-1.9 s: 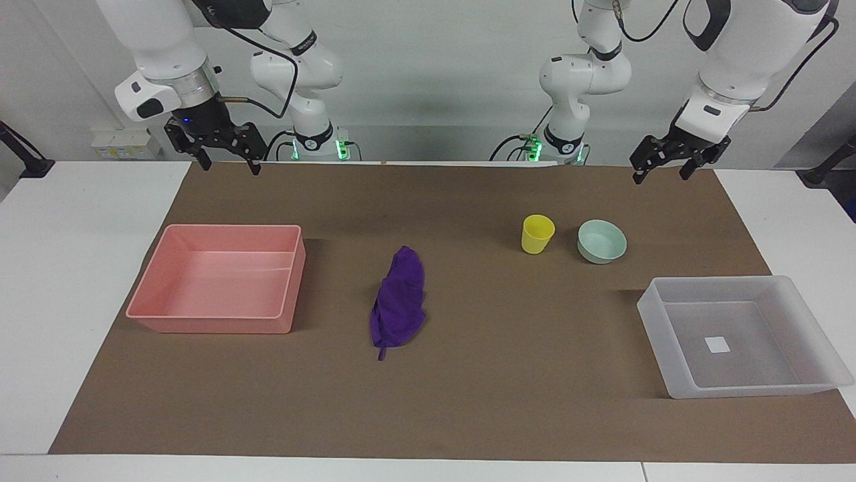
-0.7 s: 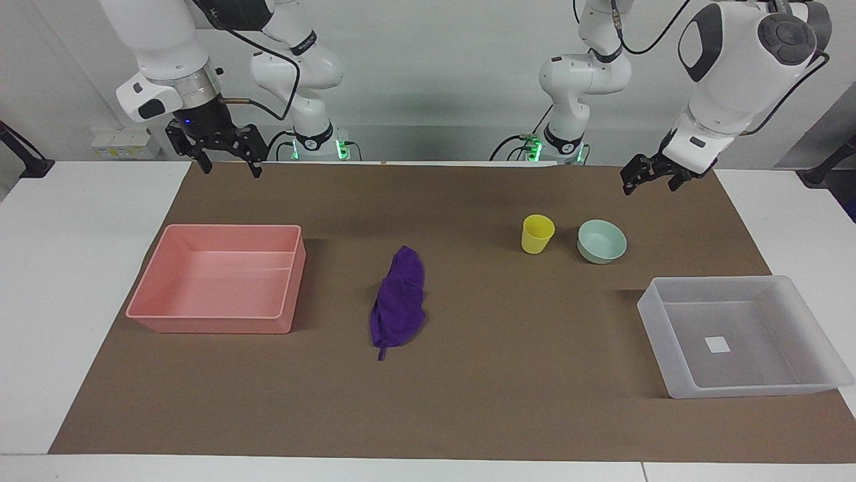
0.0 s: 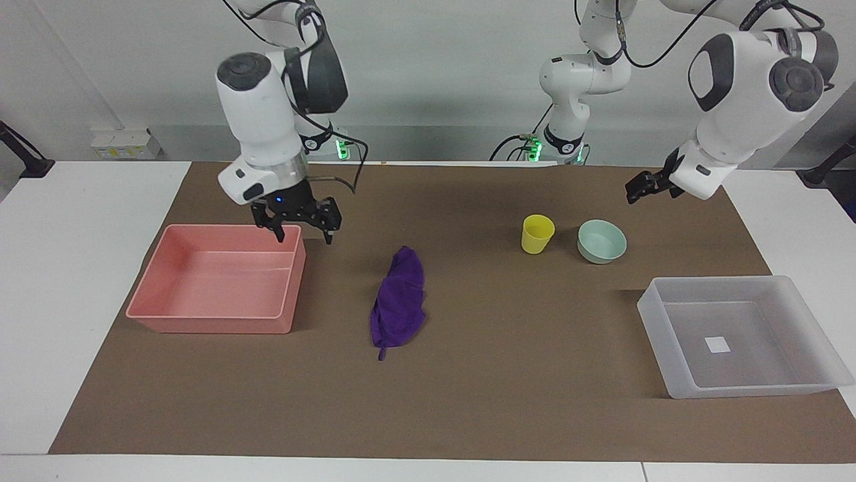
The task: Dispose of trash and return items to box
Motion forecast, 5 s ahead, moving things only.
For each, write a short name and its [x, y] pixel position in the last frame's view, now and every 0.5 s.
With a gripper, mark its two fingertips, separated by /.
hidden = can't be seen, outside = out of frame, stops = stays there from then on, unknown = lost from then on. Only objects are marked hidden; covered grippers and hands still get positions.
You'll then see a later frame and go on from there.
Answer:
purple cloth: [399, 300] [399, 300] [399, 300] [397, 304] [391, 301] [386, 294] [299, 260] [215, 253] [243, 272] [245, 281] [245, 281]
pale green bowl: [602, 242] [602, 242] [602, 242] [602, 242] [616, 234] [632, 226] [696, 280] [718, 338] [705, 328] stops
robot's left gripper: [632, 201]/[671, 194] [623, 231]/[655, 224] [608, 239]/[634, 233] [619, 237]/[623, 236] [641, 224]/[642, 224] [717, 215]/[718, 215] [762, 291]/[763, 290] [734, 323]/[735, 323] [725, 313]/[727, 312] [743, 296]/[765, 287] [733, 259]/[762, 251]
robot's right gripper: [280, 235]/[324, 237] [348, 287]/[389, 287] [379, 298]/[416, 296] [393, 306]/[403, 305] [386, 287]/[389, 287] [346, 235]/[348, 235] [249, 208]/[252, 209] [200, 228]/[202, 228] [231, 257]/[233, 257] [233, 278]/[235, 277] [218, 278]/[240, 276]

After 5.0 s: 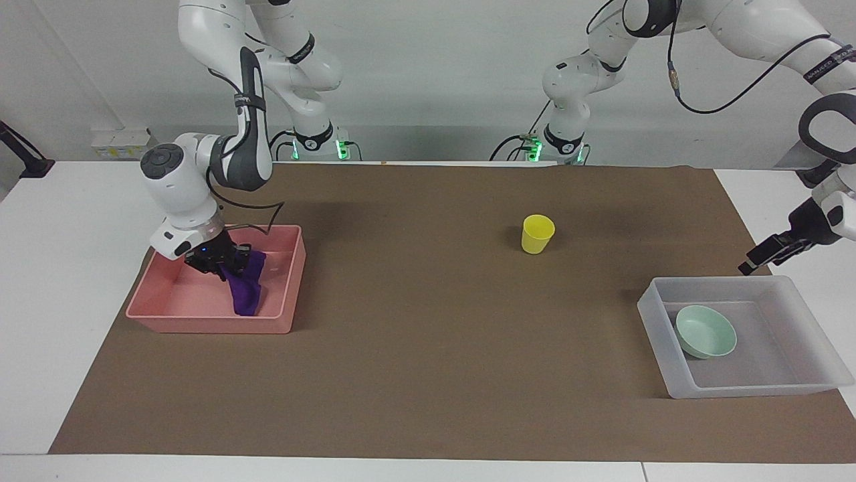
yellow cup: [538, 234] [538, 234] [538, 234] [538, 234] [538, 234] [572, 230] [678, 242] [715, 296] [712, 319] stops
robot's left gripper: [735, 260]/[764, 252] [648, 244]/[683, 242] [566, 235]/[602, 234] [533, 226]/[566, 226] [541, 231]/[553, 231] [572, 227]/[573, 227] [707, 227]/[708, 226] [734, 298]/[735, 297] [724, 308]/[727, 307] [729, 307]/[753, 295] [704, 245]/[744, 236]
robot's right gripper: [219, 278]/[240, 276] [234, 255]/[274, 258] [226, 204]/[270, 208] [207, 158]/[255, 162] [209, 159]/[256, 162] [209, 159]/[257, 163] [209, 159]/[256, 163] [202, 158]/[250, 163] stops

